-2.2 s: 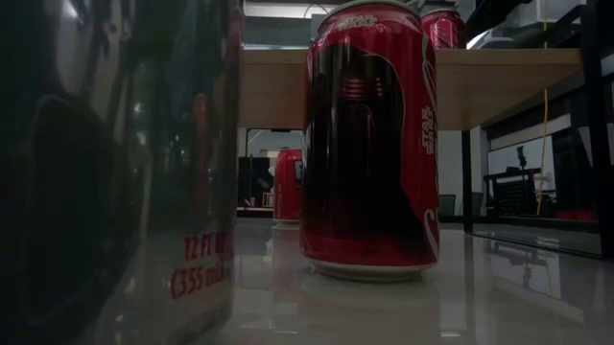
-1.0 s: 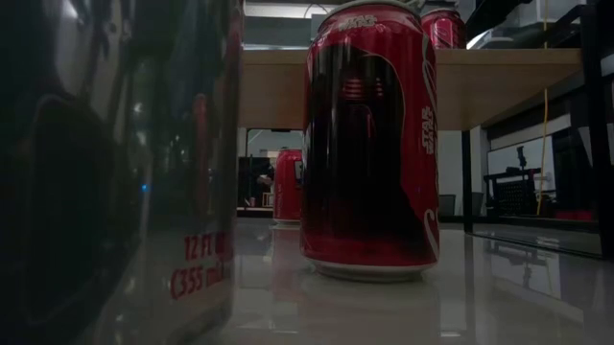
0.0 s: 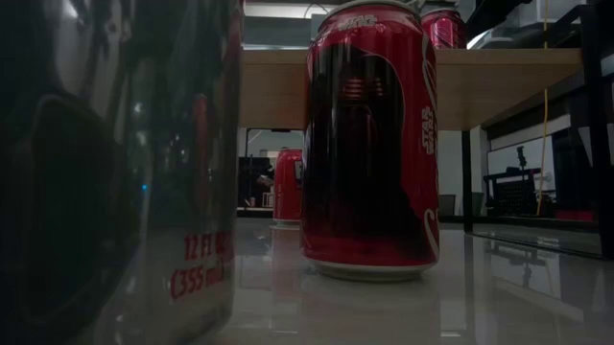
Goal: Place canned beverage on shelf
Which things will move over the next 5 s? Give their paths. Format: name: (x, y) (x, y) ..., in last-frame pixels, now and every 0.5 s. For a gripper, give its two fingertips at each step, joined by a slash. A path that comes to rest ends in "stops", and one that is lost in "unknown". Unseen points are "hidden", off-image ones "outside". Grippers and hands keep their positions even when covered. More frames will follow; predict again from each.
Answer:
red and blue Fanta can: (296, 188) (296, 188) (296, 188) (296, 188) (296, 188) (296, 188) (296, 188) (296, 188) (297, 182) (306, 135) (319, 64)
left gripper: outside (216, 46)/(251, 41) (249, 49)/(278, 35) (286, 56)/(313, 35) (287, 84)/(319, 70) (286, 140)/(323, 127) (279, 154)/(324, 148) (277, 162)/(317, 159) (280, 156)/(315, 153) (286, 113)/(322, 108) (296, 50)/(333, 41)

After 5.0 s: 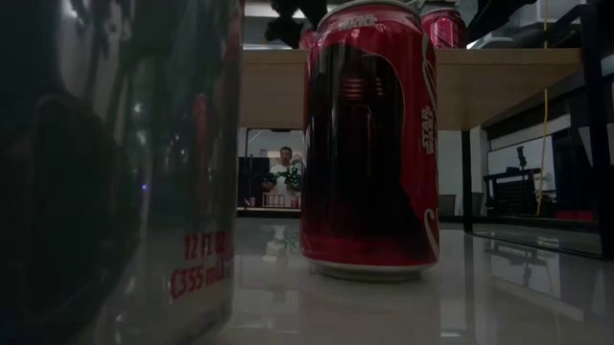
red and blue Fanta can: (319, 64) (297, 13) (274, 7) (268, 15) stops
left gripper: (296, 50)/(333, 41) (284, 15)/(331, 0) outside outside outside outside outside outside outside outside outside

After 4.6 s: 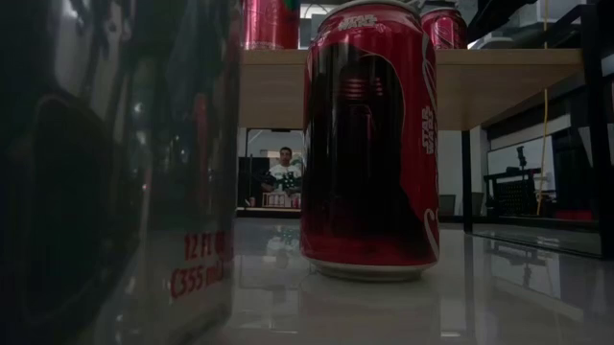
red and blue Fanta can: (272, 18) (272, 18) (272, 21) (272, 24) (273, 31) (277, 41) (275, 42) (272, 41) (269, 45) (267, 47) (264, 47)
left gripper: outside outside outside outside outside (259, 26)/(287, 22) (256, 25)/(285, 21) (253, 23)/(282, 19) (250, 28)/(278, 25) (245, 32)/(277, 29) (240, 34)/(276, 33)

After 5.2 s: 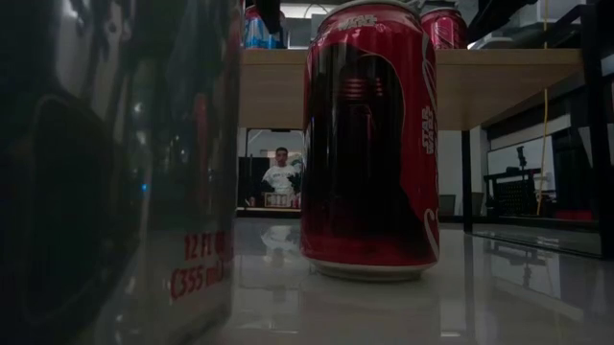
left gripper: (238, 34)/(274, 34) (238, 34)/(274, 32) (238, 33)/(274, 31) (238, 33)/(274, 31) (238, 33)/(274, 31) (231, 29)/(275, 27) (225, 5)/(269, 4) outside outside outside outside
right gripper: (408, 25)/(460, 43) (408, 27)/(461, 46) (408, 27)/(461, 46) (408, 27)/(461, 46) (408, 27)/(461, 46) (408, 27)/(461, 46) (409, 27)/(463, 47) (412, 25)/(472, 43) (417, 19)/(486, 42) (418, 16)/(493, 41) (418, 16)/(492, 41)

